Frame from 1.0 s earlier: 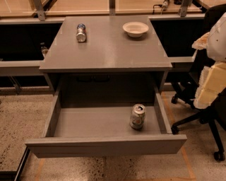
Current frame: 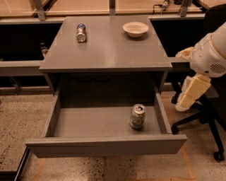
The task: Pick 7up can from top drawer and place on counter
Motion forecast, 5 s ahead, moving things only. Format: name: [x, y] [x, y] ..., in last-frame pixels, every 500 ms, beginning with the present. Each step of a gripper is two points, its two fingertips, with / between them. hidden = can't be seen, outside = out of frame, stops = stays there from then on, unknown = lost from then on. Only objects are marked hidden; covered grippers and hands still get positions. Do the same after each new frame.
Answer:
silver 7up can: [137, 117] [137, 117] [137, 117] [137, 117] [137, 117] [137, 117] [137, 117] [137, 116] [137, 116] [139, 110] [138, 96]
white gripper with yellow fingers: [179, 108]/[177, 56] [179, 109]/[179, 57] [169, 110]/[173, 63] [157, 110]/[163, 68] [152, 111]/[157, 72] [144, 115]/[151, 78] [136, 121]/[144, 86] [133, 123]/[140, 95] [131, 120]/[136, 104] [133, 112]/[138, 97] [132, 98]/[137, 83]

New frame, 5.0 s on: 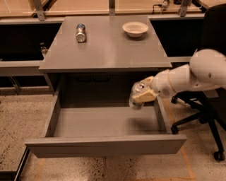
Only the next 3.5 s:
silver 7up can: [138, 96] [136, 74] [133, 57] [134, 49] [135, 42] [137, 37] [139, 38] [138, 42]
white gripper with yellow fingers: [132, 98]/[137, 83] [131, 76]/[135, 58] [128, 59]/[132, 40] [128, 52]/[133, 34] [128, 44]/[133, 28] [129, 40]/[135, 24] [132, 39]/[138, 25] [131, 44]/[138, 29]

